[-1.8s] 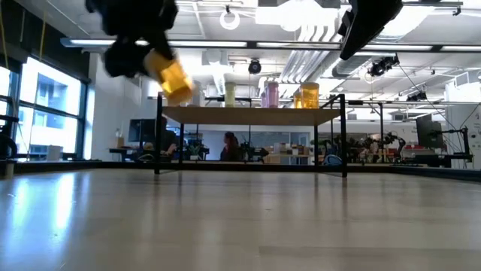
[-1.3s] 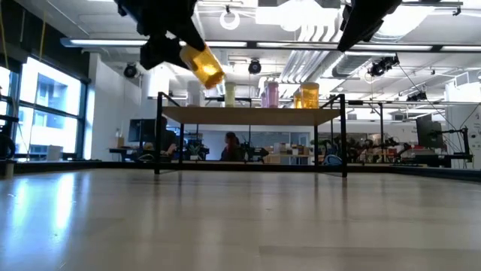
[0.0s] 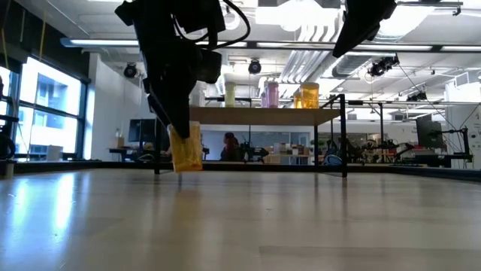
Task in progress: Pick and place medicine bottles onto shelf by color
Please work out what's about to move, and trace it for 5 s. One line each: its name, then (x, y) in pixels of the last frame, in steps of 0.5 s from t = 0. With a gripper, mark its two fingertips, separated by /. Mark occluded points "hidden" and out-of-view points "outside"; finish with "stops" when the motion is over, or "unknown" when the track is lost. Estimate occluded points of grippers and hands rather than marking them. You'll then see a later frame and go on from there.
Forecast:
orange medicine bottle: (186, 147) (181, 155) (179, 158) stops
robot's left gripper: (183, 143)/(185, 138) (177, 151)/(179, 147) (177, 152)/(178, 148) (177, 139)/(175, 130) (179, 120)/(174, 111) (186, 99)/(184, 89) (171, 113)/(170, 104) (167, 122)/(169, 116) (155, 128)/(159, 127) stops
robot's right gripper: (336, 55)/(336, 57) (337, 56)/(337, 58) (337, 56)/(337, 58) (337, 56)/(337, 58) (338, 53)/(336, 63) (340, 74)/(334, 81) (333, 113)/(326, 113) (265, 144)/(263, 143) (208, 161)/(218, 154) (175, 159)/(195, 153) (167, 148)/(187, 145)

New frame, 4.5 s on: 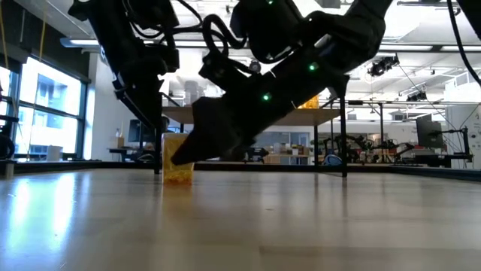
orange medicine bottle: (179, 159) (179, 159) (176, 158) (209, 124) (249, 97) (306, 97) (323, 82) (316, 84) (316, 90) stops
robot's right gripper: (175, 159)/(195, 153) (167, 148)/(187, 145) (171, 149)/(182, 146) (190, 120)/(200, 117) (238, 86)/(245, 83) (301, 94)/(307, 93) (318, 71)/(326, 74) (311, 76)/(320, 79) (309, 85)/(318, 89) (309, 88)/(317, 92) (310, 90)/(318, 93)

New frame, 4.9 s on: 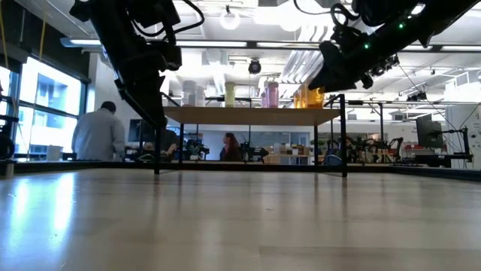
robot's left gripper: (158, 128)/(163, 127) (158, 128)/(163, 127) (158, 128)/(163, 127) (158, 128)/(163, 127) (158, 128)/(163, 127) (157, 128)/(162, 127) (168, 116)/(171, 111) (180, 90)/(178, 74) (174, 78)/(180, 72) (163, 73)/(172, 79) (172, 72)/(174, 73)
robot's right gripper: (309, 88)/(317, 92) (310, 90)/(318, 94) (309, 92)/(319, 97) (308, 91)/(319, 96) (315, 89)/(326, 94) (319, 85)/(328, 92) (334, 60)/(337, 76) (351, 55)/(345, 71) (344, 48)/(339, 65) stops

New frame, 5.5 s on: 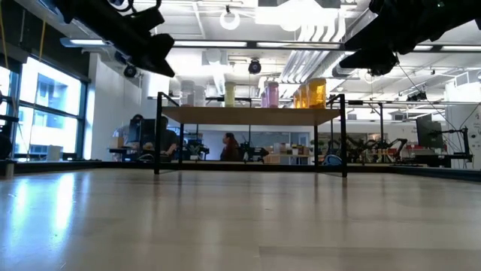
robot's left gripper: (173, 75)/(173, 75) (177, 60)/(177, 60) (178, 85)/(178, 85) (181, 95)/(181, 95) (185, 95)/(185, 95) (180, 76)/(180, 76) (162, 57)/(162, 57) (162, 54)/(162, 54) (127, 53)/(127, 53) (104, 46)/(104, 46) (89, 7)/(89, 7)
robot's right gripper: (344, 48)/(340, 66) (344, 49)/(340, 66) (344, 49)/(340, 66) (344, 49)/(340, 66) (344, 49)/(340, 66) (344, 49)/(340, 66) (338, 29)/(333, 50) (336, 28)/(332, 49) outside/(341, 12) (350, 51)/(354, 61) (364, 49)/(366, 64)

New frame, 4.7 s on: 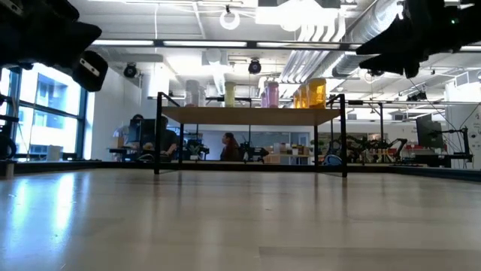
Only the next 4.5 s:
robot's left gripper: (99, 33)/(99, 33) outside (91, 21)/(91, 21) (91, 27)/(91, 27) (89, 45)/(89, 45) stops
robot's right gripper: (354, 53)/(358, 66) (373, 36)/(374, 51) (382, 44)/(376, 61) (383, 56)/(371, 75) stops

